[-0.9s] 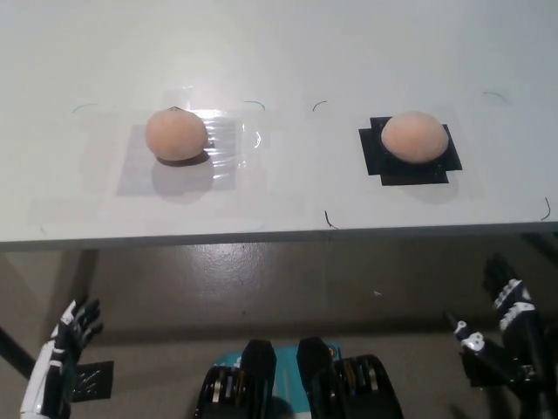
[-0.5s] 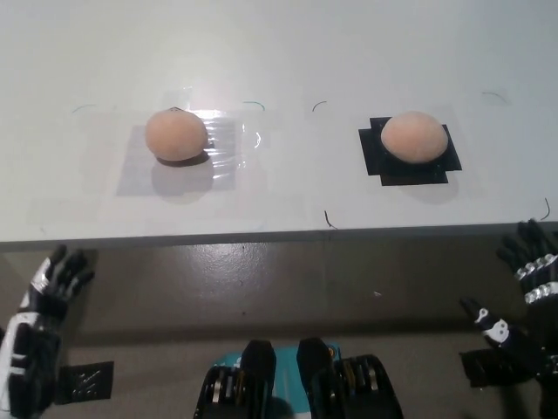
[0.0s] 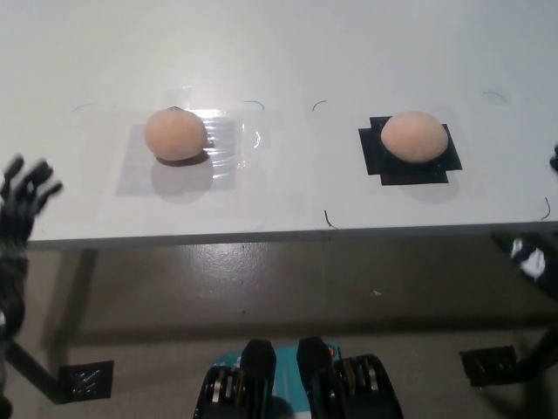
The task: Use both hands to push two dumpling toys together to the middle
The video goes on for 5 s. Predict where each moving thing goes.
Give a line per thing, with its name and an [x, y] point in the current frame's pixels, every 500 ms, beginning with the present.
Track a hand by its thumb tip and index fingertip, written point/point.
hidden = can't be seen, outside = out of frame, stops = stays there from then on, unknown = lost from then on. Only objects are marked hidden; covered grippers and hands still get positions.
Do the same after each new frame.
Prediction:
peach plush dumpling toy: [173, 132] [173, 132] [173, 132] [173, 132] [173, 132] [175, 132] [185, 134] [197, 137] [233, 141] [277, 149] [284, 152]
peach plush dumpling toy: [418, 134] [418, 134] [418, 134] [418, 134] [418, 134] [418, 134] [408, 132] [379, 135] [342, 140] stops
left hand: [2, 218]/[19, 158] [0, 71]/[13, 45] [57, 15]/[74, 5] [92, 17]/[101, 22] [103, 36]/[108, 44] [149, 62]/[151, 70] [164, 77]/[167, 85] [174, 85]/[178, 92] [218, 86]/[220, 94] [276, 89]/[275, 96] [277, 87]/[274, 94]
right hand: [494, 235]/[556, 140] [486, 129]/[556, 45] [476, 72]/[538, 19] [460, 64]/[510, 34] [455, 74]/[500, 55] [446, 80]/[488, 63] [419, 91]/[461, 72] [376, 106]/[417, 84] [334, 112]/[375, 88] [329, 103]/[371, 79] [329, 96]/[372, 68]

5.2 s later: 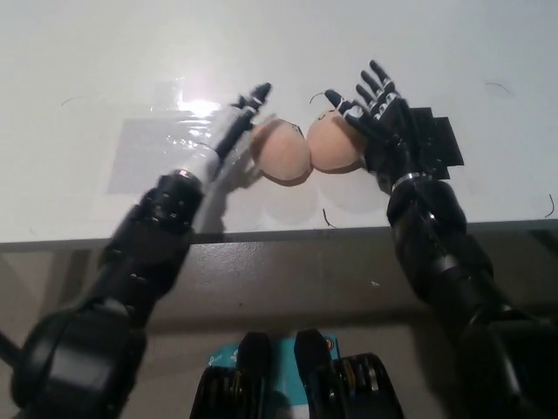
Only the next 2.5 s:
peach plush dumpling toy: [337, 141] [355, 133] [351, 136] stops
left hand: [268, 86]/[263, 93] [190, 40]/[185, 36] [191, 86]/[194, 67] [153, 241]/[169, 187] [82, 311]/[106, 259] [72, 327]/[92, 292]
right hand: [329, 93]/[373, 63] [401, 34]/[461, 0] [448, 86]/[514, 10] [493, 207]/[549, 132] [473, 301]/[521, 226] [444, 337]/[486, 277]

